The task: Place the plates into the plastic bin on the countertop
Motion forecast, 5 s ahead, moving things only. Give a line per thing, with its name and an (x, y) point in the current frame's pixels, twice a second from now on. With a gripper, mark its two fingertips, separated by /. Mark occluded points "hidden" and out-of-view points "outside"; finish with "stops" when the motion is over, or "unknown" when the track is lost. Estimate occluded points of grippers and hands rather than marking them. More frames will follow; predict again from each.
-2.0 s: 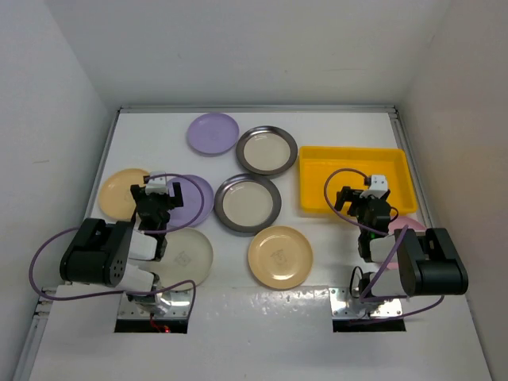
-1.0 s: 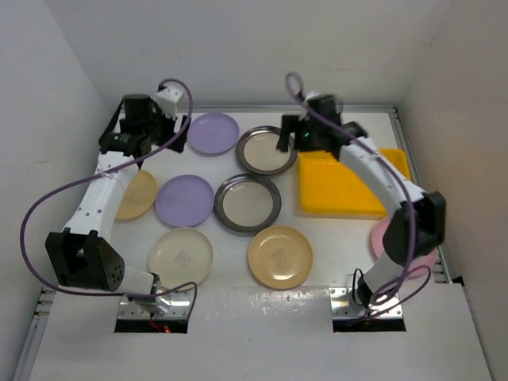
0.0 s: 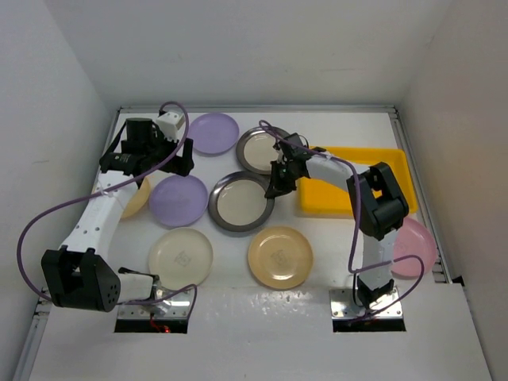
metal-rimmed plate: (241, 202) (282, 156) (356, 165) (358, 168) (356, 177) stops
metal-rimmed plate: (267, 150) (267, 150) (267, 150) (267, 150) (267, 150) (267, 150) (267, 150) (262, 151) (247, 154) (283, 130) (360, 165)
purple plate: (213, 133) (213, 133) (213, 133) (213, 133) (213, 133) (213, 133) (213, 133) (210, 132) (202, 129) stops
robot's left gripper: (169, 156)/(193, 164) (172, 154)/(195, 162) (171, 152)/(194, 160) (171, 140)/(194, 148) (177, 136)/(198, 144) (177, 135)/(198, 144) (173, 135)/(195, 143) (176, 142)/(196, 149) stops
robot's right gripper: (270, 196)/(271, 196) (313, 154)/(314, 155) (380, 176)/(381, 178) (381, 177)/(381, 178) (372, 188)/(378, 196) (360, 138)/(373, 142) (288, 122)/(303, 128) (276, 136)/(286, 140) (267, 144)/(267, 145) (310, 124)/(311, 124) (387, 169)/(388, 170)

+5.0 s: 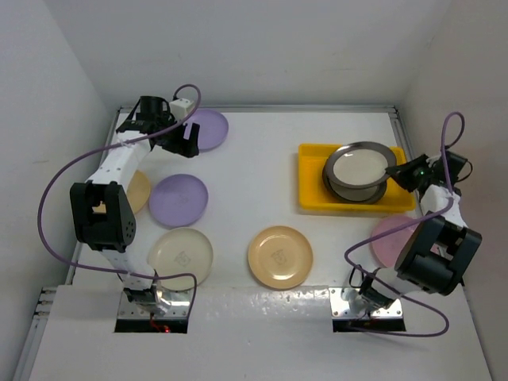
metal-rimmed plate: (360, 165) (357, 175) stops
pink plate: (404, 246) (404, 246) (404, 246) (404, 246) (411, 243) (427, 200) (366, 164) (353, 175) stops
purple plate: (202, 129) (202, 129) (202, 129) (202, 129) (202, 129) (202, 129) (202, 129) (202, 129) (204, 131) (214, 135) (258, 132)
robot's left gripper: (178, 144)/(199, 152) (178, 145)/(199, 153) (180, 144)/(200, 153) (191, 151)/(210, 164) (190, 157)/(210, 171) (202, 163)/(221, 179) (201, 160)/(221, 174) (185, 128)/(207, 132) (171, 138)/(192, 136) (192, 135)/(192, 135) (236, 115)/(236, 115)
robot's right gripper: (387, 169)/(388, 170) (374, 168)/(387, 185) (425, 198)/(435, 226) (407, 267)/(405, 288) (411, 273)/(411, 274) (446, 236)/(446, 238) (384, 184)/(384, 185) (372, 188)/(376, 192) (366, 170)/(385, 183) (352, 137)/(372, 145) (281, 126)/(299, 129)

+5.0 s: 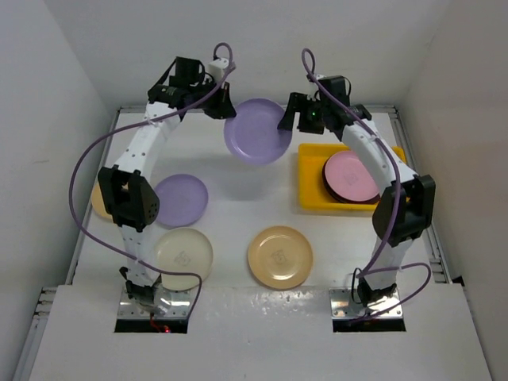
purple plate: (258, 132) (256, 150) (318, 156) (353, 174) stops
tan plate: (280, 257) (280, 257) (280, 257) (280, 257) (280, 257) (280, 257) (286, 184) (350, 169) (357, 174) stops
cream plate: (181, 259) (181, 259) (181, 259) (181, 259) (181, 259) (181, 259) (181, 259) (181, 259) (181, 259) (181, 259) (196, 248)
robot's left gripper: (235, 114)/(235, 114) (235, 126)/(242, 129) (212, 120)/(232, 127) (207, 126)/(227, 132) (183, 129)/(206, 138) (153, 147)/(179, 156) (149, 149)/(176, 157) (148, 143)/(174, 150) (149, 206)/(167, 216) (154, 241)/(162, 247) (178, 231)/(178, 231)
robot's right gripper: (281, 126)/(300, 128) (282, 151)/(283, 151) (377, 175)/(378, 176) (370, 176)/(387, 191) (317, 174)/(340, 176) (307, 255)/(314, 255) (302, 206)/(303, 206) (381, 184)/(381, 185) (374, 171)/(393, 185) (370, 157)/(394, 169) (332, 169)/(357, 170)

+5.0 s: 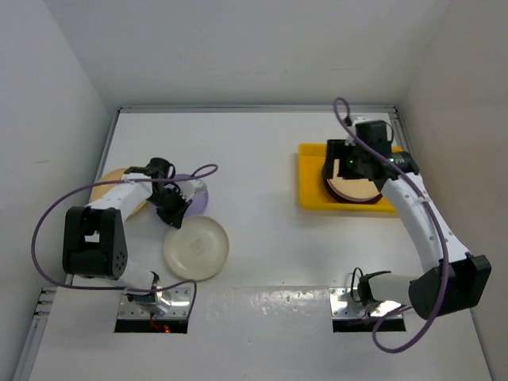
cream plate: (196, 248) (242, 201) (275, 184) (354, 160) (357, 173) stops
purple plate: (179, 200) (179, 200) (179, 200) (179, 200) (183, 200) (195, 202) (214, 190) (247, 172) (353, 157) (356, 171) (357, 171)
robot's left gripper: (181, 227)/(181, 227) (225, 180)/(225, 180) (213, 159)/(229, 175) (166, 165)/(189, 171) (157, 176)/(179, 183) (176, 190)/(176, 190) (200, 165)/(200, 165) (196, 157)/(211, 166) (94, 172)/(121, 167) (82, 193)/(110, 186) (100, 211)/(105, 209)
robot's right gripper: (325, 171)/(348, 171) (263, 189)/(279, 184) (290, 178)/(291, 178) (380, 178)/(381, 179) (374, 168)/(396, 183) (321, 155)/(347, 158) (237, 184)/(257, 178) (258, 176)/(260, 176) (378, 169)/(379, 171) (364, 181)/(383, 198) (366, 171)/(393, 184)

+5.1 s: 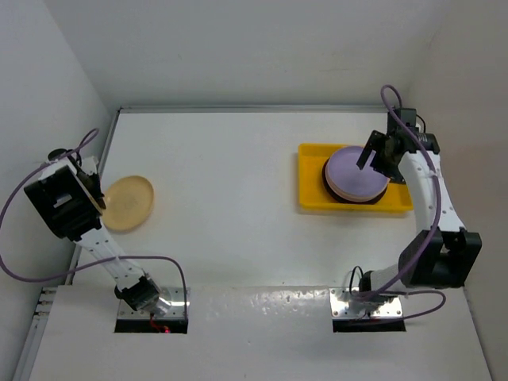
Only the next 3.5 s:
tan plate: (126, 203) (182, 185) (229, 176) (271, 169) (355, 158) (358, 171) stops
robot's left gripper: (105, 208)/(105, 207) (178, 159)/(178, 159) (211, 159)/(211, 159) (193, 152)/(211, 163) (174, 153)/(195, 161) (173, 153)/(194, 161) (172, 168)/(193, 176) (163, 187)/(186, 197)
robot's right gripper: (364, 168)/(391, 180) (276, 160)/(301, 158) (257, 164)/(272, 163) (280, 164)/(281, 164) (381, 178)/(382, 179) (378, 168)/(402, 186) (358, 219)/(379, 242) (347, 234)/(367, 256)

